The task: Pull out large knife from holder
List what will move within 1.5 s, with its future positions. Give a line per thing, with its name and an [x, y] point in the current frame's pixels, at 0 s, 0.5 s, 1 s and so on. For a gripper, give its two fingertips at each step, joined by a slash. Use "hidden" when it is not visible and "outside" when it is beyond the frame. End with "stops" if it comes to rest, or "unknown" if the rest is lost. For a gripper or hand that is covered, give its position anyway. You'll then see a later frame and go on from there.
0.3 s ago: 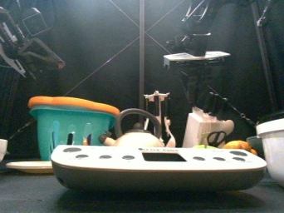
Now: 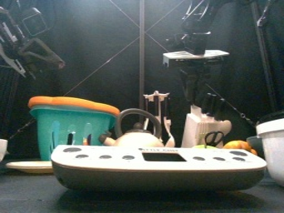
large toy cleaver knife: [195, 115] [192, 105] [196, 90] [196, 70]
right gripper: [189, 102]/[193, 102] [186, 92]/[191, 92] [190, 74]/[195, 75] [193, 52]/[198, 53]

